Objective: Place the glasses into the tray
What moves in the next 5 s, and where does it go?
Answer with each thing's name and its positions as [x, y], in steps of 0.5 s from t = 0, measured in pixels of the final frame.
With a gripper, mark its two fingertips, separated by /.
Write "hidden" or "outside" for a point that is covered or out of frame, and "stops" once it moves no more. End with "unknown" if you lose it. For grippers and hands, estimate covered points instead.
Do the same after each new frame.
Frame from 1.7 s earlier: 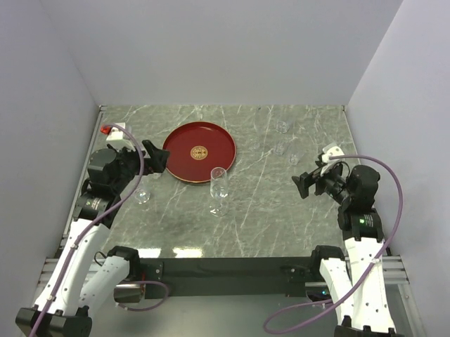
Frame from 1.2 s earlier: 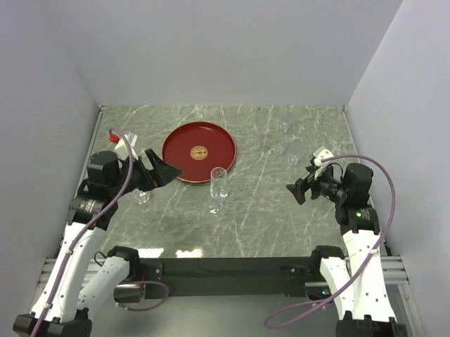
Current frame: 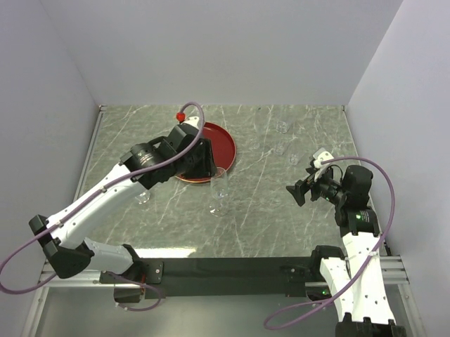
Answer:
clear stemmed glass: [219, 191] [219, 191] [219, 191] [219, 186] [201, 160] [184, 138] [176, 129] [176, 129] [172, 131] stops
robot's left gripper: [204, 171]/[217, 171] [207, 172]/[217, 173] [211, 174]/[215, 174] [212, 170]/[212, 170] [201, 144]/[201, 144] [170, 117]/[170, 117] [168, 111]/[168, 111] [165, 111]/[166, 111] [158, 107]/[172, 107] [156, 105]/[175, 104] [145, 103]/[170, 100]

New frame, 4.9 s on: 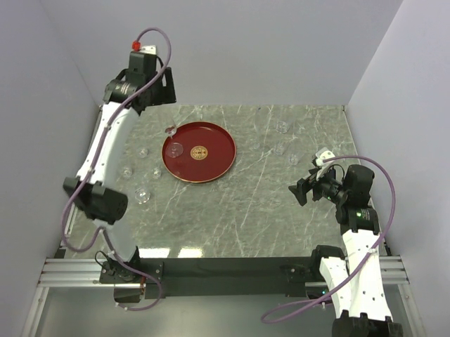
clear champagne flute: [257, 128] [257, 128] [257, 128] [257, 128] [257, 128] [255, 128] [251, 117] [214, 113] [198, 122] stops
robot's left gripper: [148, 100]/[172, 98] [126, 134]/[154, 131] [127, 158]/[153, 156] [122, 158]/[149, 155] stops
robot's right gripper: [290, 186]/[308, 171] [288, 175]/[304, 160] [270, 121]/[287, 112] [263, 111]/[274, 110] [267, 112]/[269, 112] [268, 111]/[268, 111] [264, 97]/[264, 97] [221, 94]/[221, 94] [203, 110]/[203, 110] [201, 110]/[201, 110] [199, 111]/[199, 111]

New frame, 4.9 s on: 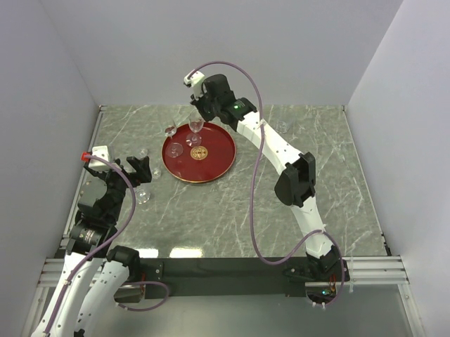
robot's left gripper: [120, 159]/[147, 156] [120, 159]/[147, 156] [120, 159]/[147, 156] [120, 159]/[147, 156] [120, 159]/[148, 156] [120, 159]/[147, 156] [119, 160]/[146, 156] [120, 160]/[147, 156] [127, 164]/[151, 157] [135, 177]/[155, 165] [136, 189]/[154, 174]
robot's right gripper: [199, 111]/[199, 111] [199, 111]/[199, 111] [197, 109]/[198, 108] [195, 109]/[198, 106] [193, 108]/[199, 103] [192, 107]/[199, 101] [197, 101]/[204, 94] [222, 121]/[229, 113] [262, 154]/[271, 144] [276, 164]/[284, 157] [275, 169]/[282, 161]

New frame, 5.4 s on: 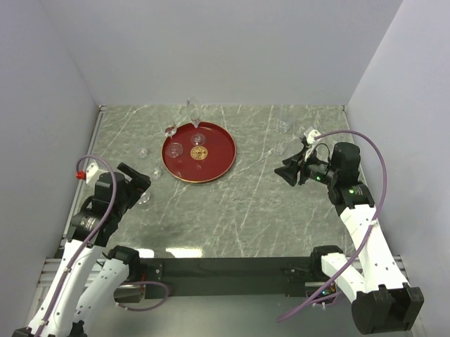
clear glass tumbler: [140, 190] [140, 190] [140, 190] [141, 187] [156, 173] [174, 160] stops
robot's left gripper: [131, 196]/[147, 177] [131, 204]/[144, 186] [129, 200]/[134, 189] [131, 195]/[131, 195] [144, 174]/[144, 174] [160, 161]/[160, 161] [163, 160]/[163, 160] [165, 163]/[166, 162] [161, 161]/[170, 155] [151, 150]/[166, 142] [131, 152]/[153, 145]
robot's right gripper: [275, 169]/[282, 161] [275, 169]/[282, 161] [275, 169]/[282, 161] [276, 169]/[283, 161] [276, 168]/[283, 161] [277, 168]/[284, 160] [277, 168]/[284, 160] [277, 168]/[285, 160] [278, 167]/[285, 160] [282, 166]/[291, 159] [286, 163]/[294, 157]

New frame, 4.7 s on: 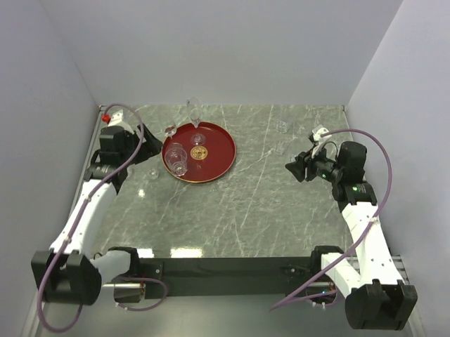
clear glass tumbler: [284, 121] [284, 121] [284, 121] [284, 121] [284, 121] [284, 121] [278, 117] [251, 112] [224, 126] [220, 130] [220, 131]
robot's left gripper: [143, 151]/[161, 143] [127, 158]/[151, 152] stops
robot's right gripper: [286, 164]/[295, 158] [288, 152]/[296, 147] [288, 124]/[297, 122] [290, 114]/[300, 115] [291, 112]/[300, 113] [294, 117]/[295, 117] [292, 114]/[292, 114] [256, 107]/[256, 107] [228, 121]/[228, 121] stops

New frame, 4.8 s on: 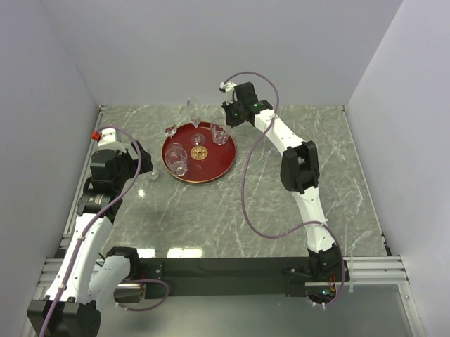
robot's left gripper: [125, 161]/[149, 155] [125, 161]/[149, 155] [125, 161]/[149, 155] [124, 161]/[148, 155] [123, 162]/[147, 155] [124, 162]/[148, 156] [125, 163]/[149, 157] [129, 167]/[151, 159] [138, 175]/[154, 163] [141, 174]/[148, 166] [143, 171]/[144, 170]
robot's right gripper: [227, 123]/[227, 123] [226, 122]/[226, 122] [224, 122]/[227, 121] [224, 113]/[230, 109] [244, 125]/[249, 121] [268, 149]/[273, 144] [276, 161]/[281, 156] stops

